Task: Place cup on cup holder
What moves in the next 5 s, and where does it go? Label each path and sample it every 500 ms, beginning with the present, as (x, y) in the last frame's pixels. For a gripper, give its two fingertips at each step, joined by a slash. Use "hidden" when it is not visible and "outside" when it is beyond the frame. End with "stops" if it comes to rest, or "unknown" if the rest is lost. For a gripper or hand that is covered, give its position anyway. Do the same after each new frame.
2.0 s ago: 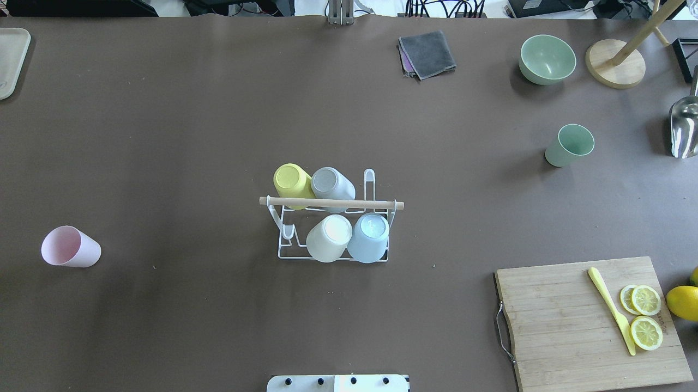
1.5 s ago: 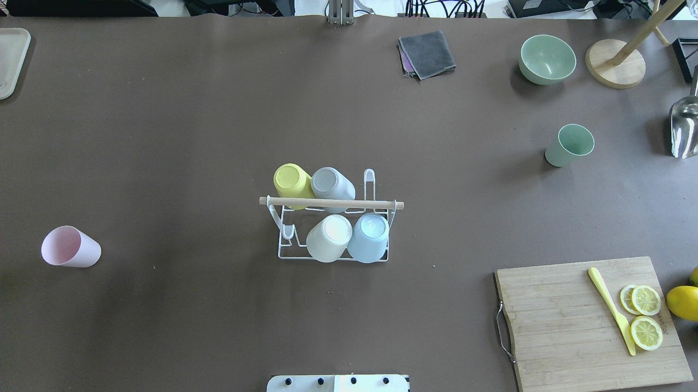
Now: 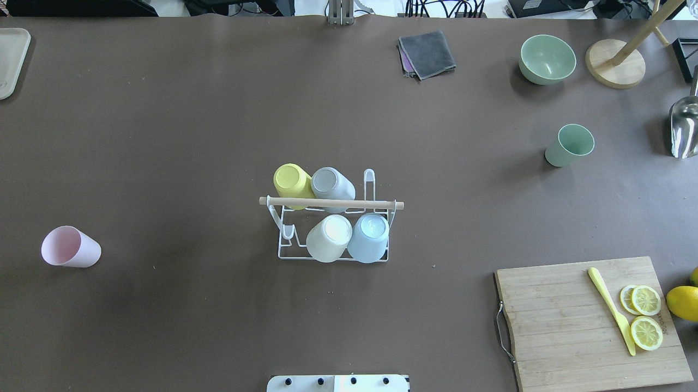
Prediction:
robot's left gripper: outside outside outside outside/(10, 172) (36, 137)/(34, 184) (70, 188)/(62, 233) (84, 214)/(78, 259) (91, 228)/(86, 271) (88, 233)/(83, 275) (84, 236)/(80, 276) (73, 236)/(68, 277)
robot's right gripper: outside outside (686, 133)/outside (634, 131)/(669, 123) (584, 133)/(618, 122) (561, 140)/(592, 127) (549, 139)/(580, 126) (537, 136)/(570, 122) (546, 141)/(576, 124) (548, 125)/(578, 108) (554, 137)/(583, 119)

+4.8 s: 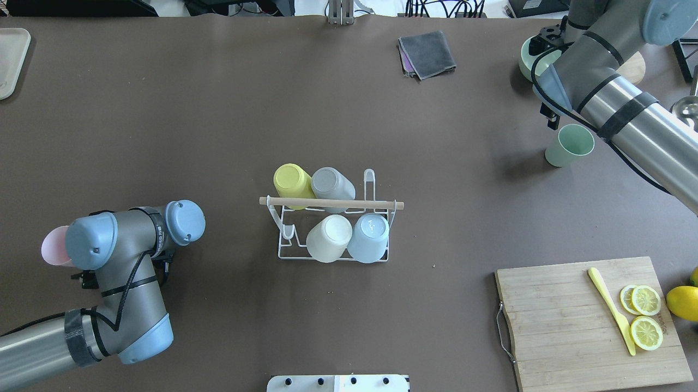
pink cup: (71, 247) (63, 249) hidden hidden hidden (62, 179) (76, 150) (90, 121) (105, 104) (128, 106) (149, 110)
robot's left gripper: (80, 236)/(74, 277) (61, 237)/(55, 279) (56, 238)/(50, 280) (49, 237)/(44, 274) (32, 214)/(28, 246) (28, 160)/(27, 193) (50, 122)/(53, 155) (76, 102)/(79, 137) (97, 90)/(102, 125) (121, 95)/(127, 129) (147, 100)/(153, 135)
robot's right gripper: (552, 129)/(582, 113) (549, 140)/(579, 122) (549, 144)/(577, 124) (547, 150)/(572, 128) (548, 153)/(569, 128) (549, 158)/(566, 131) (552, 162)/(566, 134) (555, 163)/(567, 134) (557, 168)/(567, 139) (558, 168)/(567, 140) (563, 166)/(569, 143)

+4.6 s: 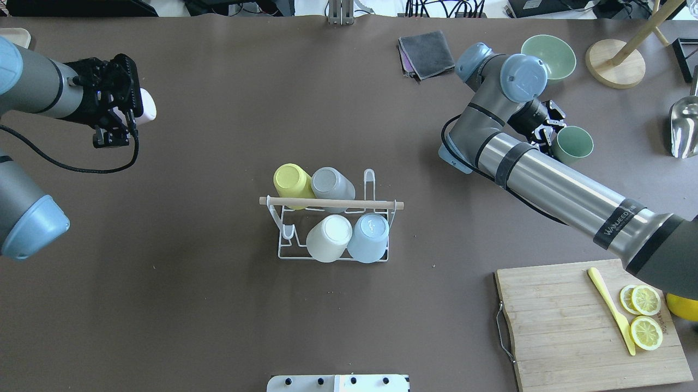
pink cup: (134, 107) (154, 112) (174, 133) (202, 182) (236, 221) (267, 222) (282, 222) (282, 220) (282, 215) (283, 216) (286, 226)
mint green cup: (569, 145) (571, 145) (561, 130) (524, 110) (477, 86) (445, 61) (423, 61) (408, 82) (386, 96) (377, 118) (367, 134)
robot's left gripper: (128, 97)/(134, 131) (155, 102)/(160, 137) (178, 114)/(182, 152) (228, 170)/(226, 213) (263, 212)/(260, 259) (295, 198)/(296, 242) (303, 213)/(305, 254) (301, 204)/(306, 244) (298, 194)/(305, 233) (299, 196)/(306, 234) (300, 195)/(308, 240)
robot's right gripper: (559, 168)/(568, 141) (563, 165)/(569, 143) (563, 150)/(569, 127) (510, 129)/(518, 108) (464, 97)/(477, 80) (431, 71)/(442, 52) (414, 69)/(426, 49) (403, 93)/(413, 72) (372, 102)/(384, 80) (364, 127)/(378, 102) (352, 144)/(368, 116)

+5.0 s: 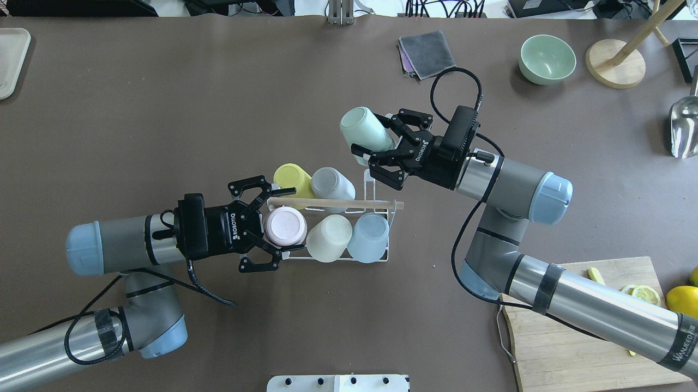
mint green cup: (366, 135) (358, 149) (361, 155) (365, 160) (371, 165) (371, 174) (370, 180) stops
robot's left gripper: (300, 194)/(307, 241) (298, 193)/(306, 243) (296, 191)/(305, 242) (268, 167)/(279, 218) (215, 128)/(231, 173) (173, 139)/(193, 176) (127, 137)/(152, 171) (105, 131)/(132, 165) (43, 114)/(77, 141) outside outside
robot's right gripper: (351, 145)/(367, 117) (343, 161)/(357, 132) (348, 169)/(359, 139) (350, 181)/(359, 149) (359, 179)/(368, 148) (359, 183)/(368, 152) (369, 187)/(381, 146) (427, 174)/(436, 137) (478, 165)/(494, 138) (532, 164)/(557, 145) (584, 163)/(615, 150)

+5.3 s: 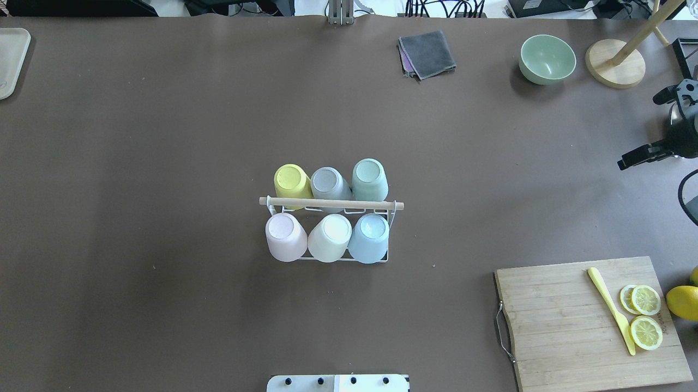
robot's right gripper: (621, 166)/(654, 158) (681, 166)/outside outside outside outside outside outside outside outside outside outside

